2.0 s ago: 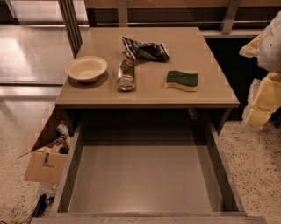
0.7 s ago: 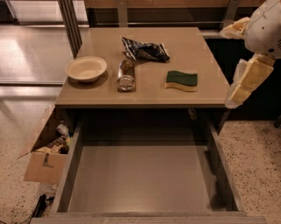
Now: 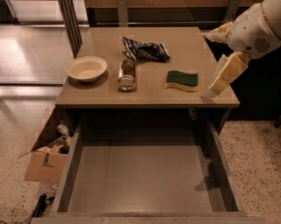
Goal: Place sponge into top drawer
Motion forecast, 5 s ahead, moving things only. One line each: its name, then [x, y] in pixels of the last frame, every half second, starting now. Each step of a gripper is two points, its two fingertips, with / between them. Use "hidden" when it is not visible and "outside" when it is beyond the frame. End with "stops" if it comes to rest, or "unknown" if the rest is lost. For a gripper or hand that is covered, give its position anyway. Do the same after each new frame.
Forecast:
white robot gripper with yellow fingers: [209, 95]/[205, 36] [198, 94]/[202, 39] [193, 93]/[206, 44] [191, 95]/[210, 51] [187, 98]/[205, 56] [183, 101]/[199, 60] [178, 101]/[193, 62] [177, 100]/[190, 65] [178, 96]/[187, 69] [178, 93]/[185, 73] [179, 93]/[184, 74]

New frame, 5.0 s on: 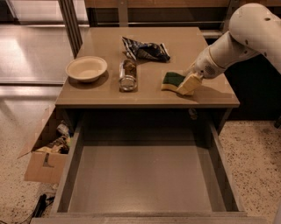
green and yellow sponge: [179, 84] [183, 78] [193, 79] [202, 87] [206, 98] [195, 116] [177, 140] [166, 158] [158, 165] [155, 164] [155, 163]
white robot gripper with yellow fingers: [179, 93]/[184, 74] [184, 87]/[189, 68] [194, 90]/[198, 70] [204, 99]/[207, 77] [209, 111]/[211, 87] [197, 129]/[201, 105] [180, 154]/[185, 131] [167, 171]/[172, 149] [158, 178]/[166, 154] [154, 176]/[162, 154] [154, 175]/[162, 154]

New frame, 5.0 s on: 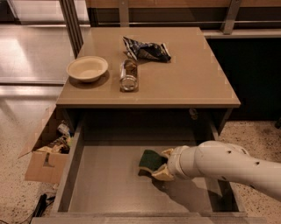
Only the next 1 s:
white robot gripper with yellow fingers: [154, 175]/[162, 154] [153, 179]/[164, 149] [152, 192]/[171, 140]

